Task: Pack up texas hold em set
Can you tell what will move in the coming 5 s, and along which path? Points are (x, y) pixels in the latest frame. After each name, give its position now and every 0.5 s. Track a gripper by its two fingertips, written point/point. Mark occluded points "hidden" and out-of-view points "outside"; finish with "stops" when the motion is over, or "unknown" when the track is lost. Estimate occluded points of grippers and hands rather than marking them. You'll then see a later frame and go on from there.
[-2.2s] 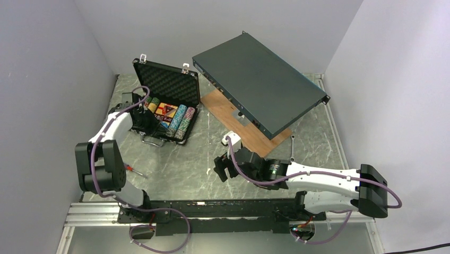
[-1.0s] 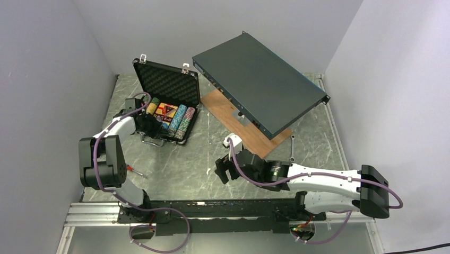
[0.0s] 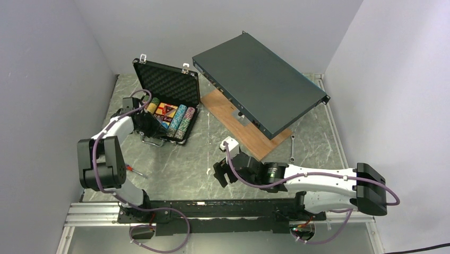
robot's left gripper: (166, 133)/(168, 131) (170, 132)/(171, 130) (169, 133)/(171, 130) (172, 132)/(173, 131) (167, 132)/(168, 130) (166, 131)/(169, 127) (171, 151)/(182, 141) (167, 122)/(179, 111) (169, 78)/(174, 64) (166, 73)/(168, 64) (165, 66)/(165, 66)
robot's right gripper: (214, 175)/(227, 163) (214, 176)/(227, 164) (213, 177)/(226, 165) (213, 178)/(226, 166) (213, 178)/(226, 166) (213, 174)/(228, 163) (214, 173)/(230, 161) (213, 173)/(228, 161) (216, 172)/(231, 159) stops

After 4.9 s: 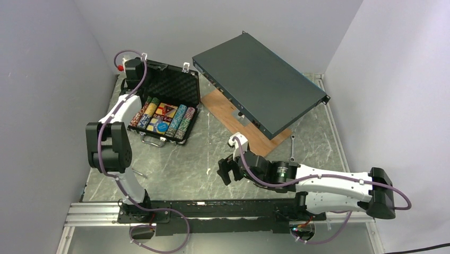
black poker case: (166, 102) (165, 106) (163, 113) (162, 117) stops
robot's left gripper: (165, 66)/(165, 65) (160, 74)/(160, 74) (155, 92)/(155, 92) (143, 142)/(153, 129) (150, 125)/(159, 117) (157, 117)/(161, 112) (159, 123)/(160, 122) stops
robot's right gripper: (218, 171)/(234, 159) (215, 173)/(230, 161) (204, 174)/(219, 161) (195, 172)/(209, 159) (188, 172)/(204, 158) (179, 153)/(192, 144) (175, 138)/(179, 136) (169, 140)/(171, 138) (169, 142)/(170, 141) stops

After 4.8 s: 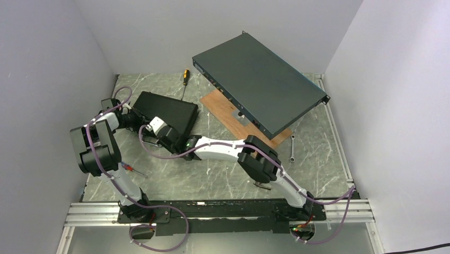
robot's left gripper: (157, 124)/(158, 123) (157, 124)/(158, 123) (157, 124)/(158, 123) (157, 124)/(159, 121) (149, 125)/(155, 117) (127, 124)/(130, 120) (126, 130)/(129, 126) (132, 132)/(132, 130) (131, 127)/(135, 120) (170, 115)/(178, 113) (186, 115)/(194, 120)
robot's right gripper: (169, 144)/(171, 142) (174, 150)/(175, 148) (186, 156)/(188, 151) (184, 152)/(191, 145) (172, 137)/(183, 128) (174, 134)/(180, 130) (174, 134)/(180, 130) (174, 134)/(180, 130) (181, 143)/(190, 136) (214, 147)/(229, 138) (240, 161)/(257, 151)

